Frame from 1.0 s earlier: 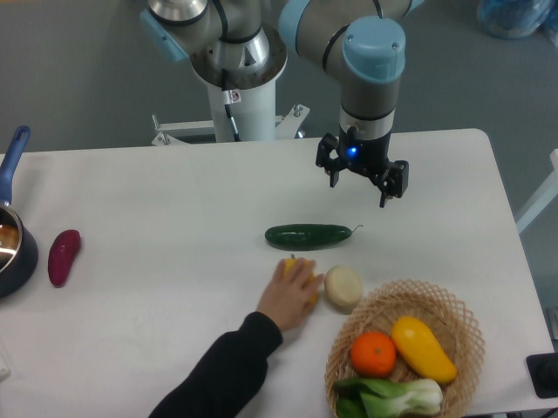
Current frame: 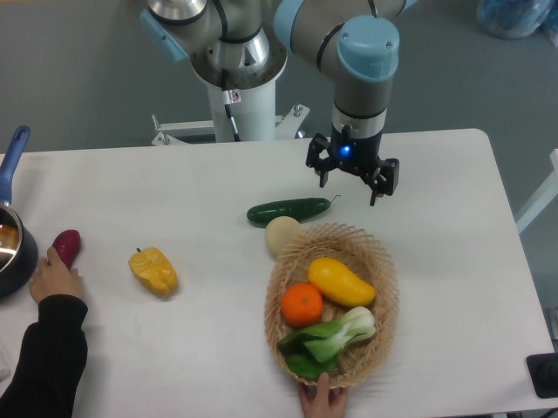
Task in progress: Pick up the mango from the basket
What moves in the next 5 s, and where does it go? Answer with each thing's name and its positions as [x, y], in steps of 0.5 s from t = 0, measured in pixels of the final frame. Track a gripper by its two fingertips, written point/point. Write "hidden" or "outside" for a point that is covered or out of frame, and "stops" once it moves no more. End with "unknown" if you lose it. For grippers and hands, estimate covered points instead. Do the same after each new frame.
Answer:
yellow mango: [340, 282] [329, 272] [317, 262] [306, 252] [306, 252] [306, 252] [307, 253] [308, 251] [312, 247] [320, 238] [340, 234]
wicker basket: [331, 304] [321, 294] [312, 285] [302, 275] stops
orange: [302, 305] [292, 297] [282, 289] [273, 280] stops
green bok choy: [326, 341] [318, 331] [310, 320] [302, 309] stops
round beige bun: [283, 236] [271, 228] [258, 221] [246, 213] stops
purple sweet potato: [64, 257] [116, 264] [169, 272] [221, 280] [214, 288] [219, 281] stops
gripper: [372, 202]/[325, 185] [361, 193]/[313, 180] [333, 208]/[285, 203] [339, 214]/[292, 209] [335, 247]/[299, 219] [318, 250]/[293, 215] [315, 262]/[294, 225] [310, 270]/[290, 233] [305, 264]/[295, 245] [314, 256]/[297, 236] [350, 250]/[324, 236]

